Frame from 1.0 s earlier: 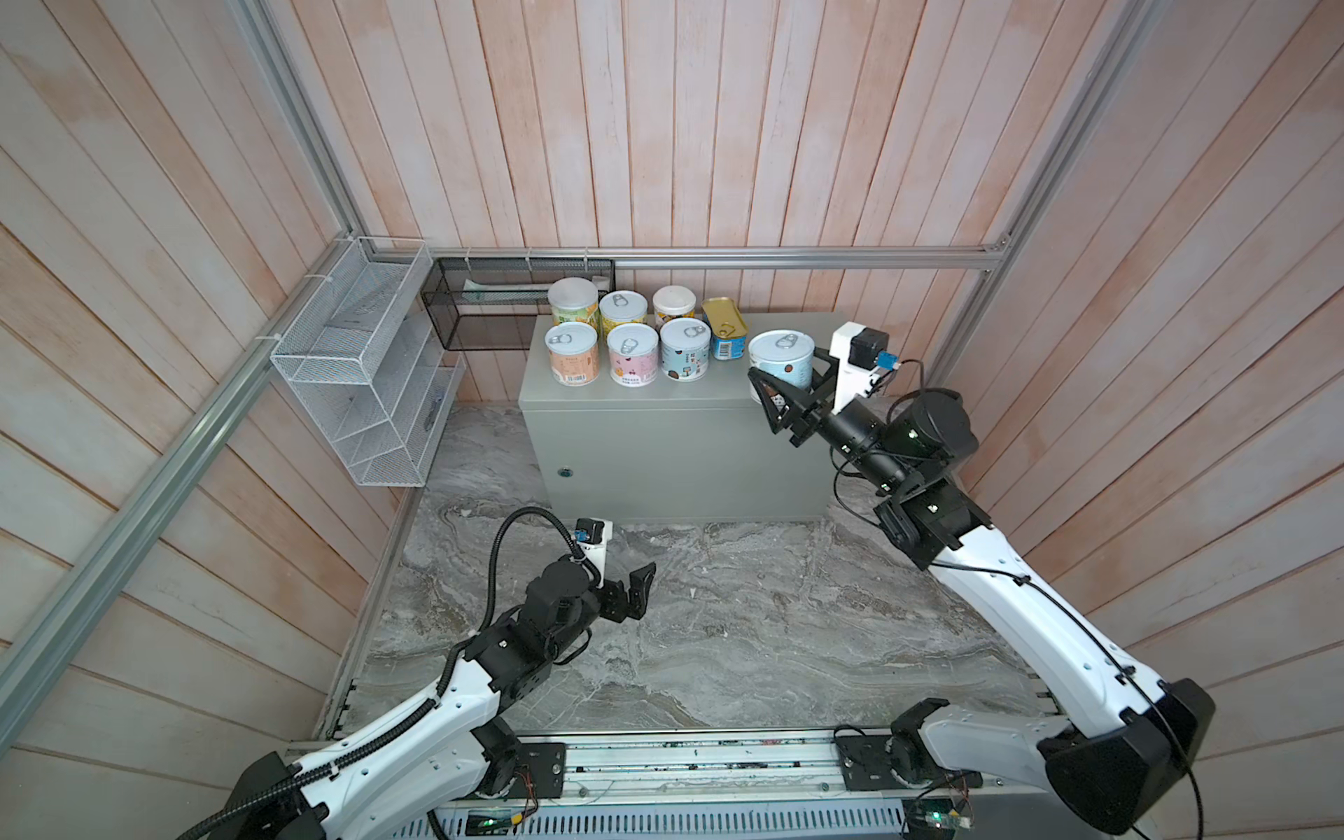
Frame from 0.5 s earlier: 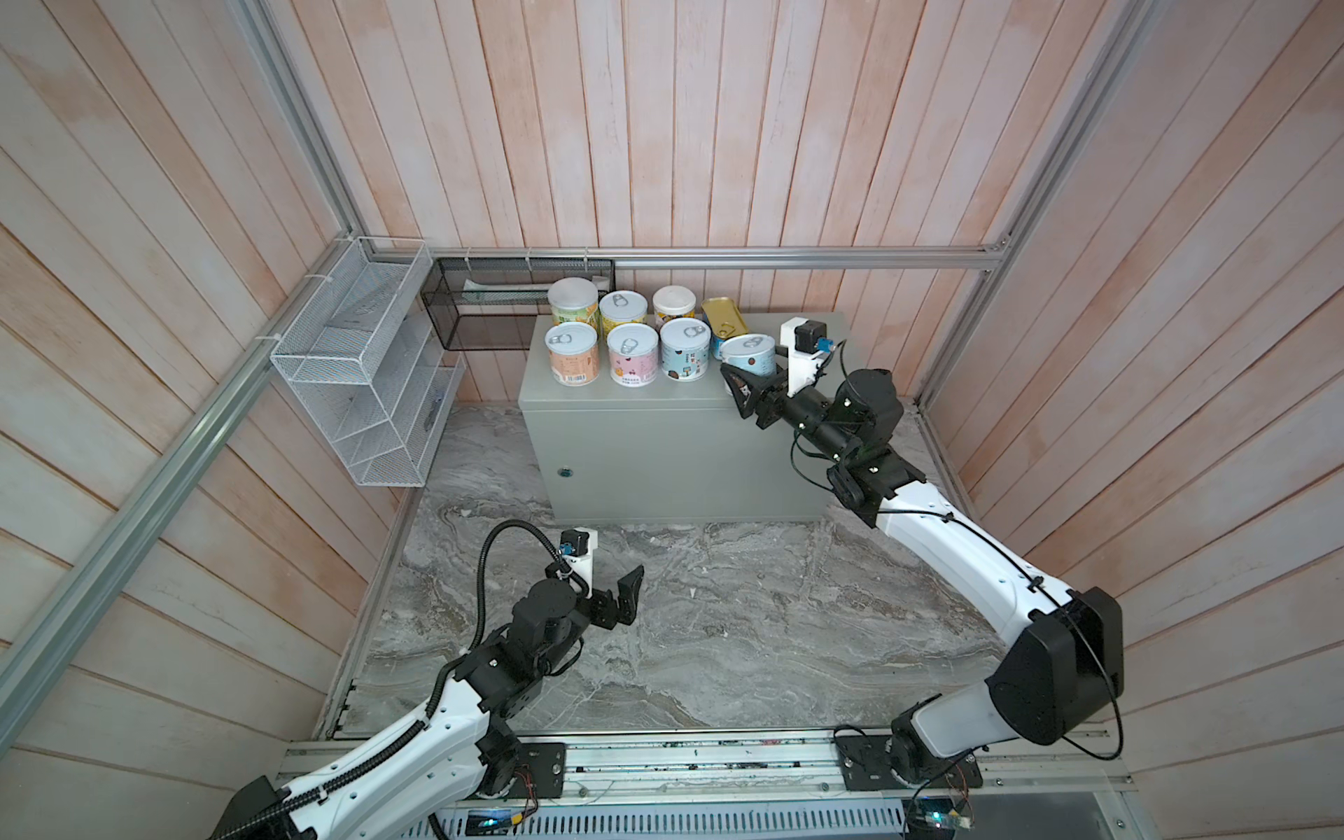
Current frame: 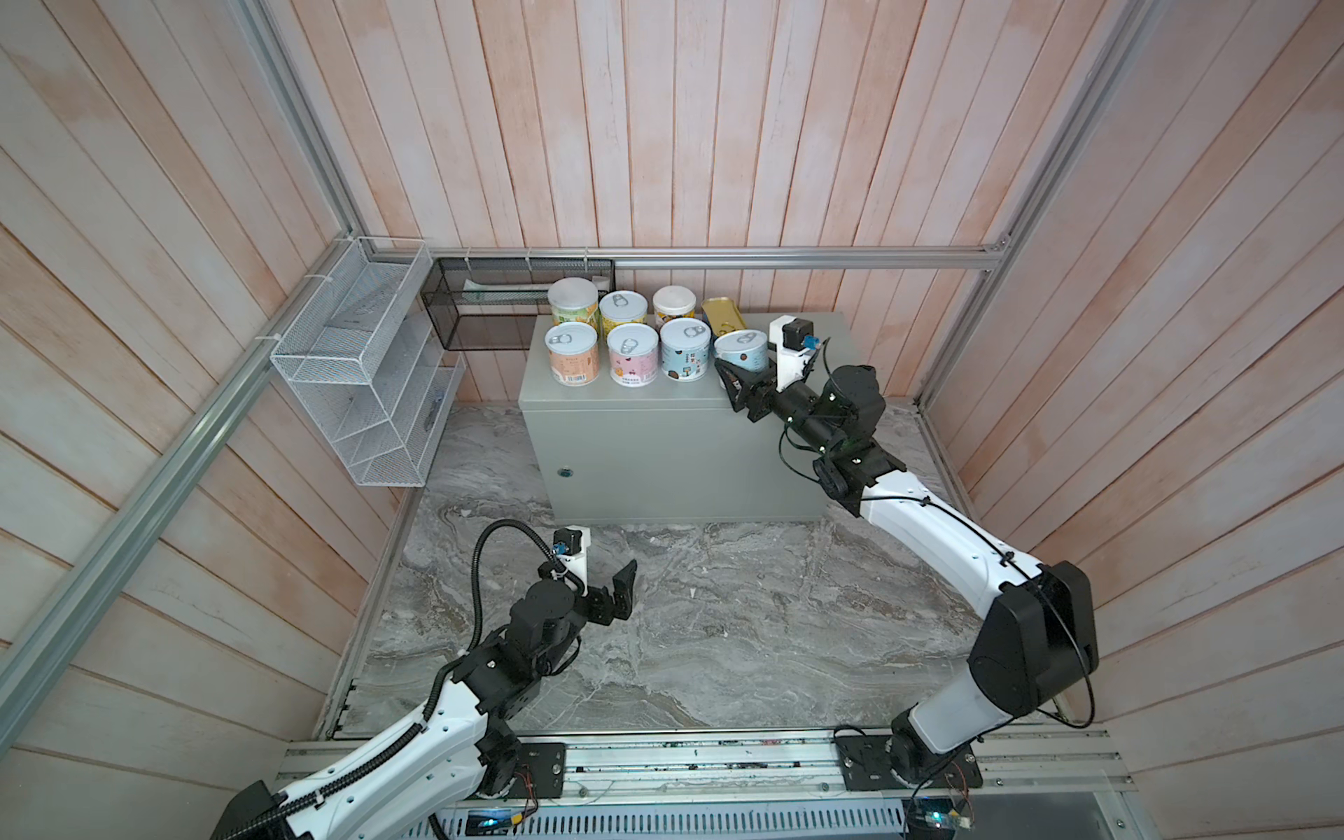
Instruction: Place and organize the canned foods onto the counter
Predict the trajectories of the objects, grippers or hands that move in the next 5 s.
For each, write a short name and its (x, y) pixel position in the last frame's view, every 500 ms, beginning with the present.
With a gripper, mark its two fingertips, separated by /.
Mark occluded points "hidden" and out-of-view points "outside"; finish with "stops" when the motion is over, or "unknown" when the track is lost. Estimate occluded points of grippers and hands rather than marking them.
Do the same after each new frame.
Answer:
robot's left gripper: (583, 554)/(634, 564) (584, 555)/(636, 566) (586, 556)/(637, 566) (587, 557)/(638, 567) (588, 558)/(639, 568) (527, 530)/(582, 522) (467, 529)/(524, 511) (478, 510)/(532, 500) stops
robot's right gripper: (716, 361)/(750, 342) (719, 356)/(752, 337) (718, 357)/(761, 333) (762, 388)/(813, 367) (844, 486)/(902, 491) (883, 513)/(938, 534) (881, 510)/(936, 529) (875, 502)/(929, 517) stops

